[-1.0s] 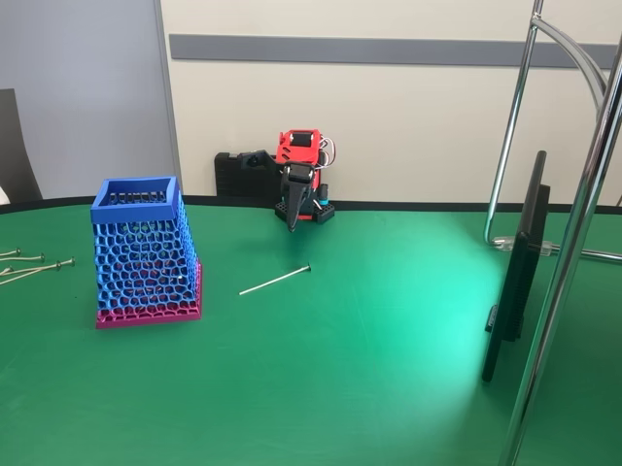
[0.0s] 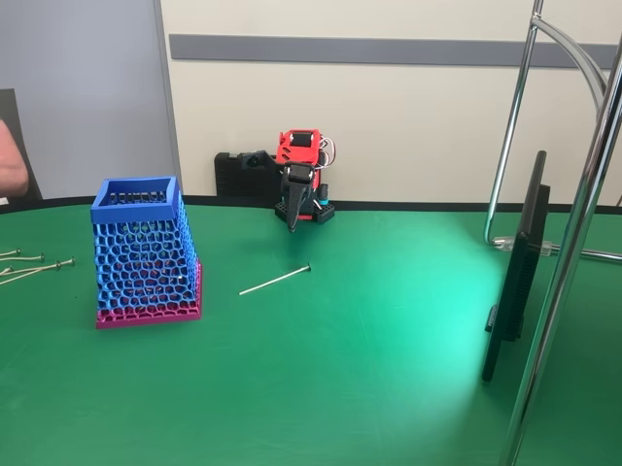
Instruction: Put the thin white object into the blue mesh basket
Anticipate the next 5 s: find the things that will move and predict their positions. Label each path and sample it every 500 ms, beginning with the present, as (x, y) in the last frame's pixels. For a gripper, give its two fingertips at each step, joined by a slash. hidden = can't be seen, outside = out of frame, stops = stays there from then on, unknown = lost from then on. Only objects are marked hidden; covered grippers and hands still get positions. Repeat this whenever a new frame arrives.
thin white wick with metal base: (275, 281) (275, 281) (275, 281) (275, 281) (275, 281) (275, 281) (275, 281) (275, 281) (275, 281) (274, 279) (263, 258)
black robot gripper: (292, 231)/(292, 227) (292, 231)/(292, 227) (289, 232)/(289, 228) (291, 234)/(291, 230) (294, 241)/(294, 237) (297, 249)/(297, 244) (301, 258)/(299, 252) (304, 267)/(301, 260) (306, 272)/(302, 264) (305, 271)/(302, 266) (297, 256)/(295, 253)

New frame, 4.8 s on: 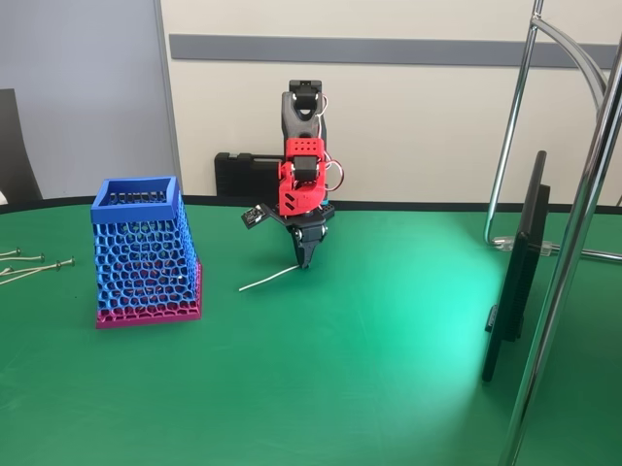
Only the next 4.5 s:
thin white wick with metal base: (273, 277) (248, 231) (206, 198) (164, 164) (155, 174) (147, 214) (144, 233) stops
black robot gripper: (304, 269)/(302, 266) (286, 237)/(285, 233) (234, 196)/(237, 197) (183, 155)/(189, 161) (160, 157)/(166, 164) (143, 123)/(159, 138) (172, 132)/(189, 146) (232, 176)/(240, 181) (291, 220)/(291, 217) (294, 232)/(294, 228)

